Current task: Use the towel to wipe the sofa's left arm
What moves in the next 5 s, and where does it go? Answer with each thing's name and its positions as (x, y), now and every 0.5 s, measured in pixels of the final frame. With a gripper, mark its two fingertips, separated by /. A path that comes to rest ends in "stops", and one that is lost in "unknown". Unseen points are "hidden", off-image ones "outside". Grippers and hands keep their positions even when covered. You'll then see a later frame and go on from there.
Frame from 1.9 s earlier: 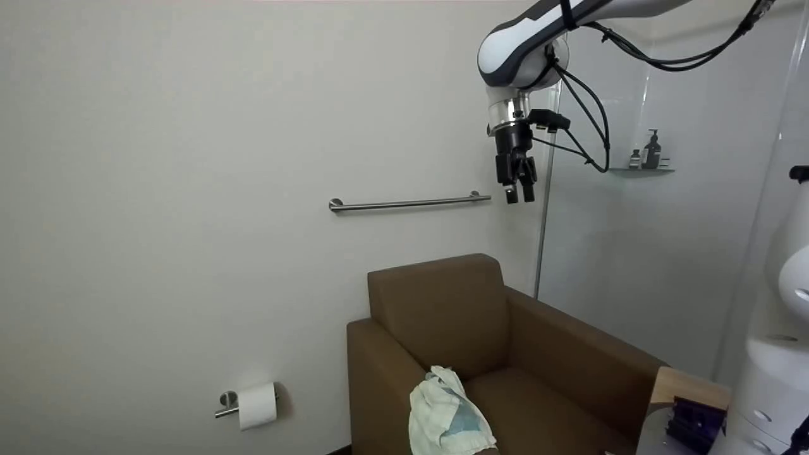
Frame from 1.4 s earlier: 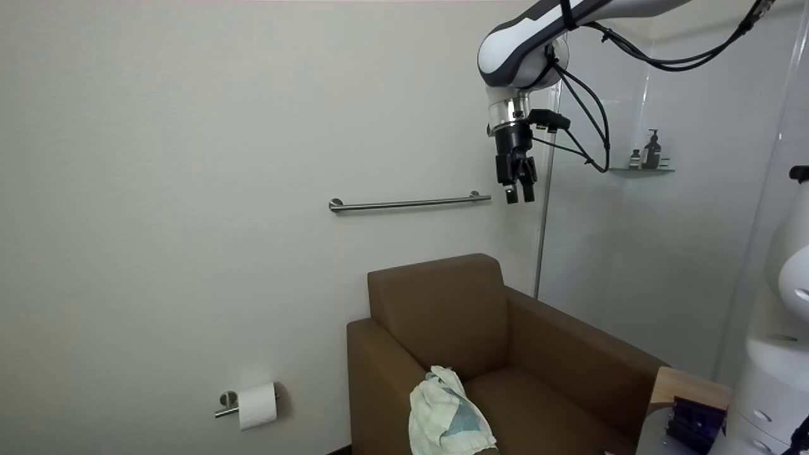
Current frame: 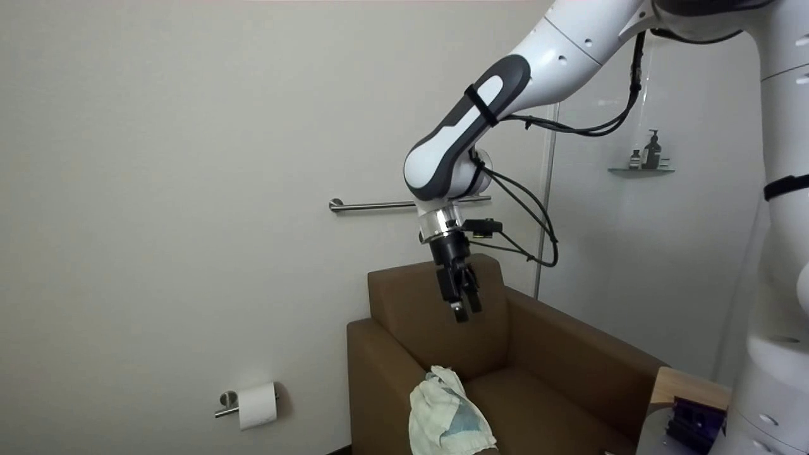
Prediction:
gripper: (478, 310)/(464, 320) (477, 319)/(464, 331) (472, 346)/(463, 370) (490, 392)/(478, 421) (476, 389)/(462, 415) (457, 391)/(439, 411) (450, 397)/(437, 411) (449, 400)/(443, 408) (449, 401)/(444, 407) (447, 401)/(443, 406) (435, 400)/(431, 405)

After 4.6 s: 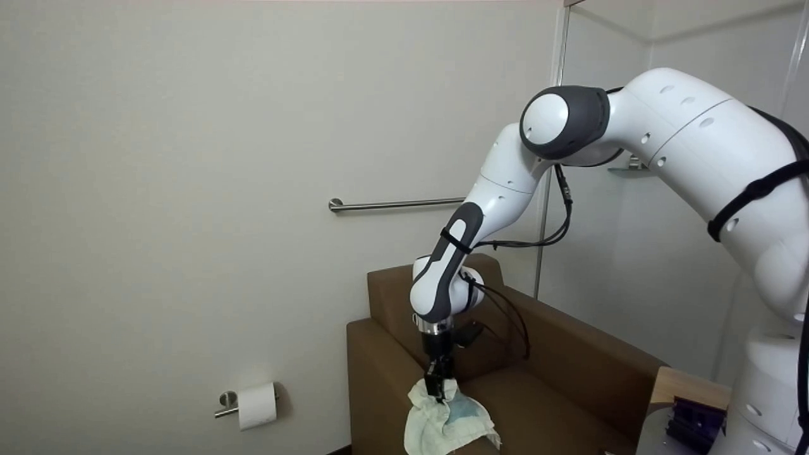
white and blue towel: (445, 420) (432, 414) (423, 406) (418, 400) (417, 398) (418, 401) (426, 409) (436, 417) (440, 421) (432, 414) (413, 389)
gripper: (446, 401)/(442, 406) (429, 398)/(425, 404) (416, 387)/(412, 393) (415, 378)/(410, 384) (415, 379)/(410, 383) (415, 380)/(410, 384) (425, 389)/(420, 394) (441, 401)/(436, 407) (440, 402)/(435, 408) (432, 395)/(426, 401) (415, 371)/(410, 376)

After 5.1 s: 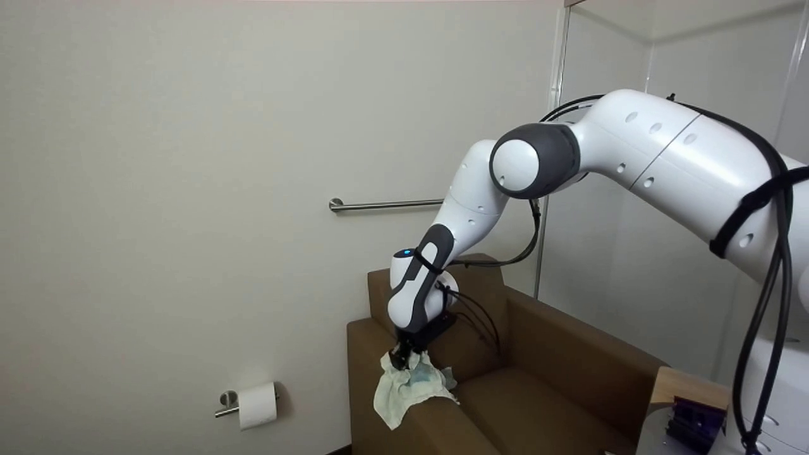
white and blue towel: (411, 385) (402, 373) (399, 368) (402, 373) (405, 378) (408, 382) (411, 385) (414, 388) (414, 388) (405, 378) (399, 370)
gripper: (413, 368)/(408, 373) (402, 359)/(396, 363) (394, 358)/(389, 361) (394, 360)/(392, 362) (400, 365)/(398, 367) (414, 379)/(412, 380) (423, 387)/(421, 388) (422, 388)/(420, 389) (416, 382)/(414, 382) (395, 367)/(393, 367) (396, 362)/(394, 363)

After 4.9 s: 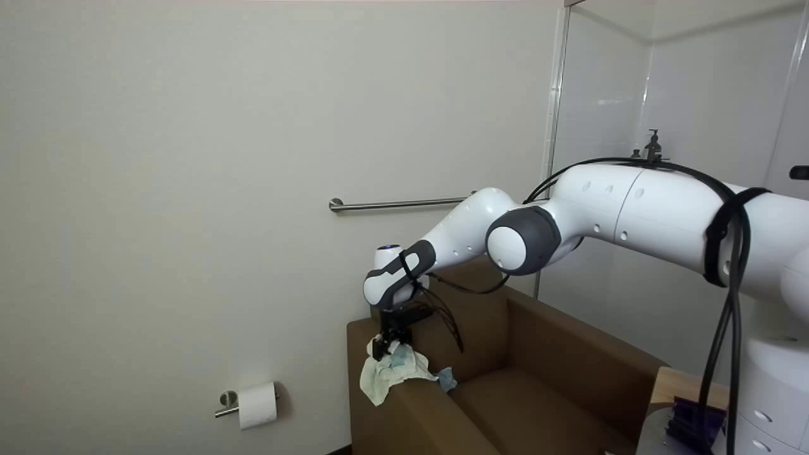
white and blue towel: (398, 369) (402, 374) (405, 378) (411, 385) (423, 397) (435, 408) (436, 411) (418, 396) (407, 383) (400, 371) (397, 367)
gripper: (396, 362)/(394, 363) (398, 364)/(396, 364) (401, 367)/(400, 368) (416, 379)/(415, 379) (431, 393)/(430, 393) (445, 406)/(444, 407) (444, 405)/(443, 406) (423, 388)/(422, 389) (409, 375)/(408, 376) (398, 360)/(397, 361) (393, 357)/(391, 357)

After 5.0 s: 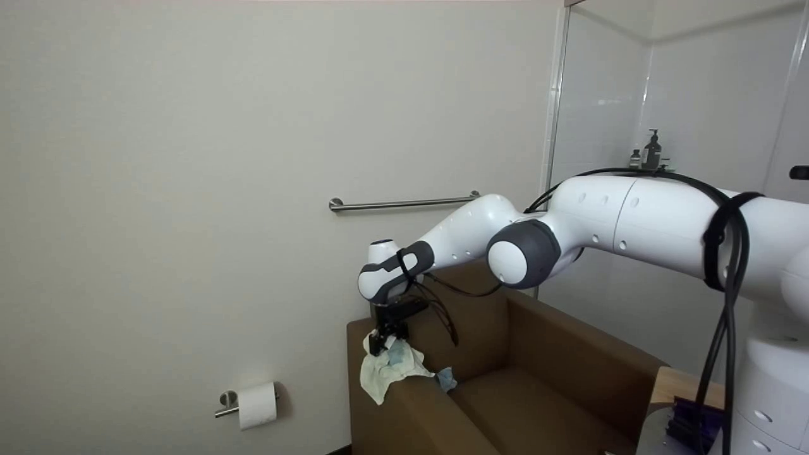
white and blue towel: (397, 367) (398, 371) (402, 377) (406, 382) (415, 391) (432, 395) (447, 404) (450, 410) (433, 406) (419, 392) (410, 381)
gripper: (393, 357)/(391, 357) (396, 366)/(395, 366) (401, 370)/(400, 371) (406, 375)/(405, 375) (418, 383)/(417, 384) (441, 385)/(439, 386) (469, 402)/(468, 402) (453, 398)/(452, 399) (437, 405)/(436, 405) (410, 380)/(409, 381) (392, 372)/(391, 373)

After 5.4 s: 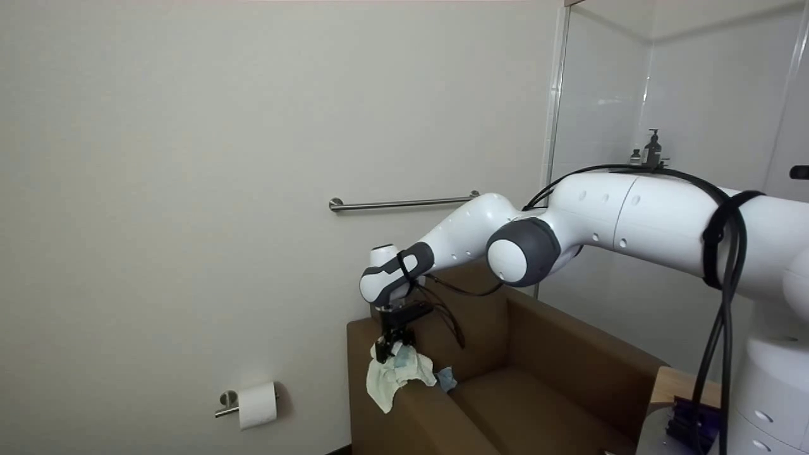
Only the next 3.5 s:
white and blue towel: (403, 373) (405, 369) (406, 373) (411, 381) (413, 388) (422, 397) (431, 406) (440, 415)
gripper: (400, 365)/(399, 365) (408, 363)/(406, 364) (408, 367)/(407, 367) (415, 376)/(414, 376) (417, 381)/(415, 382) (423, 390)/(422, 391) (448, 392)/(437, 399) (453, 371)/(431, 384)

